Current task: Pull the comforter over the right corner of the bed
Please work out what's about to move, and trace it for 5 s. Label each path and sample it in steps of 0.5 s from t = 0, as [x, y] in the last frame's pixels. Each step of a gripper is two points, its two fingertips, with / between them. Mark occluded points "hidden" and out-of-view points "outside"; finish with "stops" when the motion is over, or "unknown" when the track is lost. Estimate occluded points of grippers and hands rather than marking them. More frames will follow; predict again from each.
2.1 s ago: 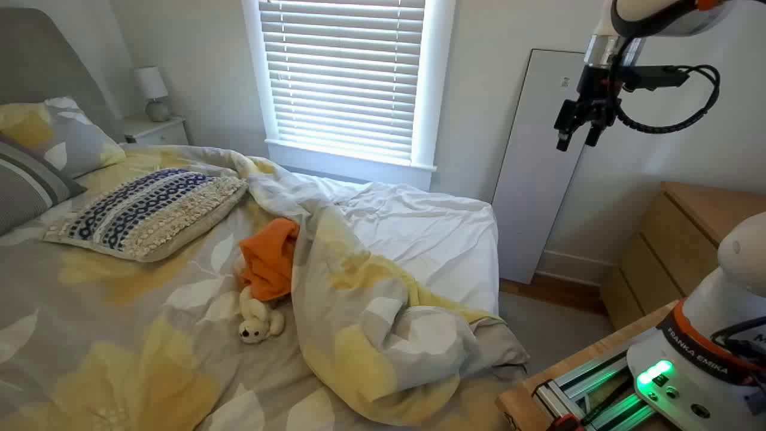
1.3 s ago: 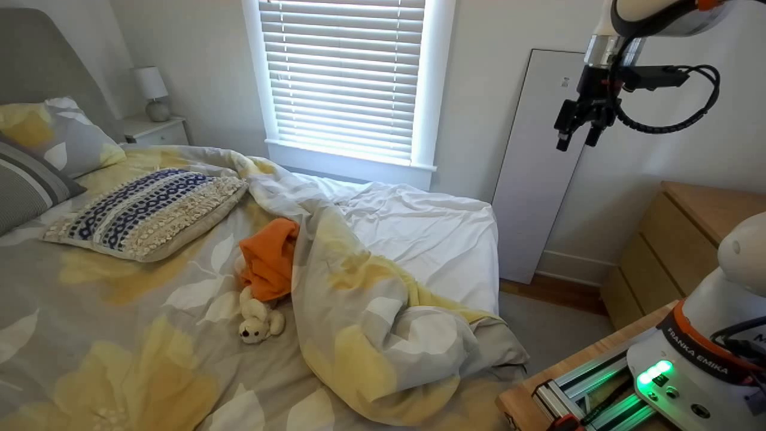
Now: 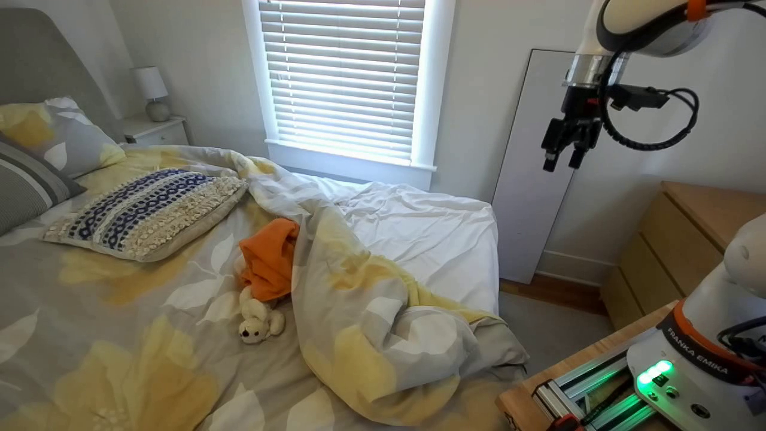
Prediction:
gripper: [572, 169]/[549, 173] [517, 229]/[495, 235] [485, 229]/[464, 237] [484, 227]/[463, 235] [483, 274]/[463, 277] [471, 305]/[454, 306] [460, 320]/[445, 322] [443, 330]/[436, 331] [439, 315]/[437, 316] [452, 270]/[450, 271] [457, 242]/[455, 244]

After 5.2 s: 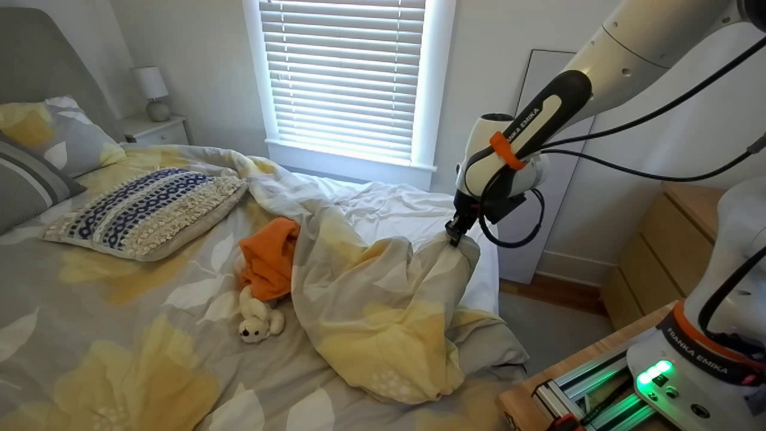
grey and yellow floral comforter: [247, 314] [257, 307] [266, 301] [272, 298] [274, 296] [281, 293] [287, 291] [284, 293] [276, 297] [269, 301] [268, 302]
gripper: [456, 243]/[454, 245] [479, 196]/[477, 197] [509, 161]/[506, 162] [520, 152]/[518, 153] [520, 150]/[518, 150] [551, 137]/[548, 138] [569, 144]/[566, 144] [576, 156]/[572, 156] [584, 156]/[568, 160] [574, 161]/[551, 169] [548, 159]/[525, 170]

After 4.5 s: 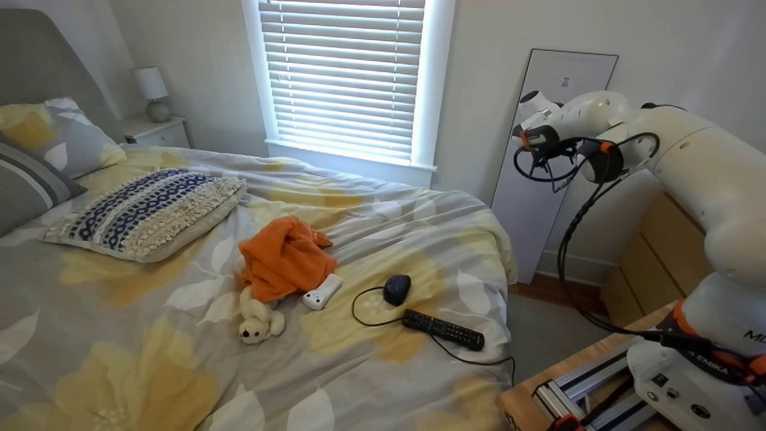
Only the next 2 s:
gripper: [572, 161]/[549, 169] [546, 159]/[523, 169] [533, 151]/[509, 161] [545, 137]/[521, 144] [573, 127]/[554, 126]

